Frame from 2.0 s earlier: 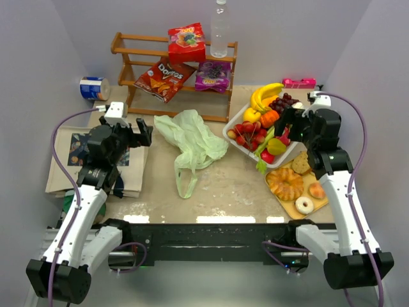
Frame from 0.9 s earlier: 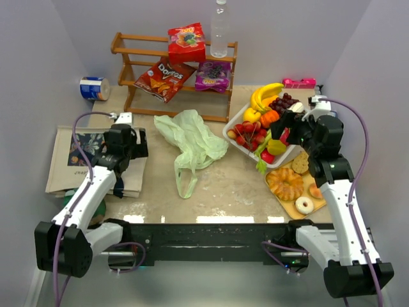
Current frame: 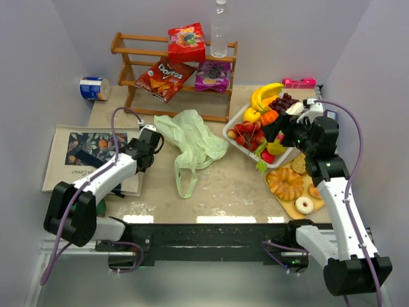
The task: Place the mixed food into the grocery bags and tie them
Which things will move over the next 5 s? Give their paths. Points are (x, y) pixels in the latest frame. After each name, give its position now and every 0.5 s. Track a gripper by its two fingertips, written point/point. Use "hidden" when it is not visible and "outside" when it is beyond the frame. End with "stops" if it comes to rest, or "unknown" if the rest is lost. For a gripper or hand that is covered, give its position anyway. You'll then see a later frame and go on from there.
beige canvas tote bag: (95, 161) (126, 141) (162, 118) (162, 110) (159, 104) (158, 106) (166, 113) (184, 131) (184, 145) (184, 136) (184, 126)
light green plastic bag: (191, 144) (200, 144) (209, 145) (218, 155) (216, 155) (217, 159) (218, 160) (222, 167) (231, 188) (230, 183) (222, 179)
robot's left gripper: (132, 159)/(138, 160) (142, 137)/(142, 137) (154, 114)/(154, 114) (156, 102)/(156, 102) (150, 98)/(150, 98) (149, 99)/(149, 99) (149, 103)/(149, 103) (141, 97)/(158, 100) (124, 104)/(151, 119) (148, 138)/(168, 151) (156, 137)/(156, 137)
robot's right gripper: (263, 127)/(282, 129) (249, 132)/(265, 130) (207, 151)/(220, 138) (182, 169)/(198, 151) (186, 155)/(205, 140) (182, 148)/(202, 135) (193, 136)/(193, 136) (201, 152)/(201, 152) (189, 137)/(189, 137) (192, 128)/(192, 128) (202, 125)/(203, 125)

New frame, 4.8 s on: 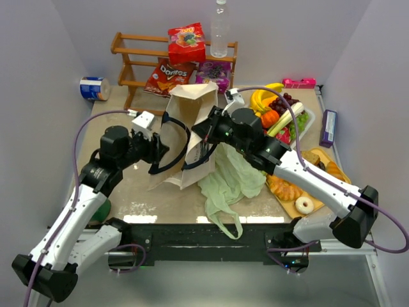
beige canvas tote bag: (185, 136) (182, 115) (177, 124) (176, 127) (175, 126) (174, 131) (172, 136) (167, 136) (164, 140) (160, 143) (159, 142)
light green plastic bag: (231, 182) (212, 177) (213, 175) (213, 175) (213, 175) (213, 175) (212, 175) (212, 175) (210, 175) (205, 176) (207, 179)
red candy bag: (187, 44) (187, 44) (187, 44) (187, 44) (187, 44) (187, 44) (187, 44) (185, 44) (174, 50) (174, 69) (167, 114)
robot's left gripper: (160, 143)/(168, 147) (141, 122)/(141, 122) (140, 133)/(140, 133) (144, 125)/(144, 125) stops
robot's right gripper: (194, 127)/(194, 127) (218, 122)/(218, 122) (204, 127)/(221, 125) (210, 85)/(231, 83) (191, 63)/(210, 60) (186, 52)/(207, 51) (188, 47)/(206, 46) (196, 46)/(196, 46) (180, 47)/(180, 47) (180, 54)/(180, 54) (164, 122)/(164, 122)

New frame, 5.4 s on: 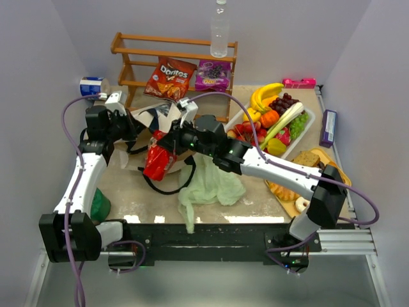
light green plastic bag: (208, 182) (221, 181) (229, 179) (231, 183) (231, 182) (231, 182) (230, 183) (230, 182) (229, 181) (226, 178) (225, 179)
red candy bag: (160, 155) (167, 150) (177, 153) (180, 168) (178, 166) (175, 162) (168, 156) (168, 155) (168, 154) (168, 154) (164, 150)
robot's left gripper: (144, 126)/(144, 126) (151, 125)/(151, 125) (155, 120)/(155, 120) (156, 124)/(156, 124) (155, 125)/(155, 125) (155, 129)/(155, 129) (155, 132)/(155, 132) (154, 130)/(154, 130) (151, 130)/(151, 130) (151, 130)/(151, 130) (147, 127)/(147, 127)
robot's right gripper: (159, 140)/(159, 140) (164, 126)/(165, 126) (180, 138)/(181, 137) (175, 141)/(191, 136) (194, 183)/(198, 182) (177, 181)/(181, 180) (155, 161)/(162, 159) (172, 174)/(184, 171) (178, 182)/(186, 184) (180, 173)/(186, 175) (181, 166)/(181, 166)

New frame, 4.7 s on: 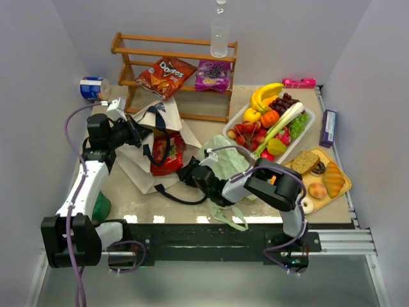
beige canvas tote bag: (158, 146) (153, 142) (158, 138) (158, 138) (160, 141) stops
red candy bag: (168, 154) (162, 148) (159, 155) (161, 157) (165, 157) (166, 158) stops
purple candy bag: (213, 76) (213, 76) (213, 76) (213, 76) (213, 76) (213, 76) (213, 77) (211, 82) (210, 87) (206, 98) (185, 132)
robot's left gripper: (151, 130)/(151, 130) (140, 120)/(140, 120) (124, 115)/(124, 115) (133, 124)/(133, 124) (139, 122)/(139, 122) (143, 122)/(144, 122) (139, 118)/(141, 117) stops
robot's right gripper: (178, 170)/(183, 172) (176, 159)/(176, 159) (174, 150)/(174, 150) (177, 143)/(177, 143) (183, 99)/(201, 100) (211, 91)/(229, 93) (218, 81)/(234, 84) (215, 85)/(227, 88) (216, 87)/(216, 87) (213, 84)/(214, 84) (174, 113)/(174, 113)

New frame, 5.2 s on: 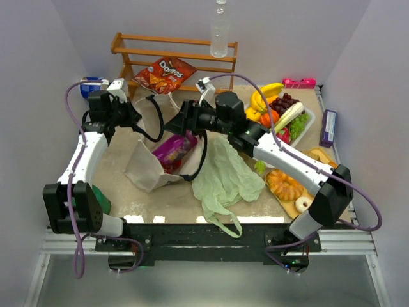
beige canvas tote bag: (162, 144) (165, 147) (165, 147) (165, 147) (165, 147) (165, 147) (165, 147) (165, 148) (165, 149) stops
purple candy bag: (174, 149) (186, 157) (187, 157) (187, 158) (187, 158) (187, 158) (187, 158) (188, 158) (190, 160) stops
clear water bottle: (220, 29) (220, 29) (220, 29) (220, 29) (222, 28) (218, 28) (192, 49) (154, 94) (160, 119) (166, 145) (167, 153)
robot's right gripper: (164, 126)/(177, 124) (200, 70)/(220, 71) (202, 57)/(225, 55) (208, 46)/(231, 46) (205, 44)/(227, 44) (212, 37)/(222, 37) (191, 47)/(203, 44) (152, 129)/(162, 121) (169, 151)/(179, 145) (156, 145)/(174, 135) (196, 166)/(210, 163)

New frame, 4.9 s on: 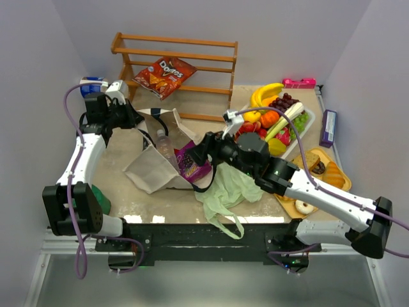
beige canvas tote bag: (166, 152) (166, 152) (165, 151) (162, 149) (151, 146) (149, 148) (146, 149) (123, 146) (103, 144) (98, 144) (93, 145)
light green plastic bag: (229, 180) (229, 180) (228, 181) (228, 185) (229, 191) stops
red candy bag: hidden hidden hidden hidden (153, 163) (151, 164) (148, 165) (139, 163) hidden hidden hidden
purple candy bag: (192, 161) (192, 161) (192, 161) (186, 159) (171, 153) (170, 147) (168, 142) (142, 135) (119, 129) hidden hidden
clear water bottle: (167, 153) (167, 153) (167, 153) (163, 153) (149, 153) (150, 156) (149, 157) (123, 153) (97, 151) (96, 151) hidden
robot's left gripper: (142, 118)/(143, 118) (143, 118)/(144, 118) (143, 118)/(144, 118) (140, 118)/(141, 118) (127, 120)/(127, 120) (125, 123)/(125, 123) (127, 125)/(127, 125) (102, 121)/(102, 120) (66, 126)/(72, 123) (78, 95)/(102, 89) (188, 104)/(209, 118)
robot's right gripper: (186, 150)/(202, 145) (204, 177)/(217, 177) (202, 179)/(213, 179) (195, 171)/(195, 171) (177, 160)/(177, 160) (167, 153)/(167, 153) (164, 154)/(164, 154) (138, 145)/(138, 145) (110, 139)/(113, 138) (108, 130)/(123, 123) (213, 105)/(232, 102)

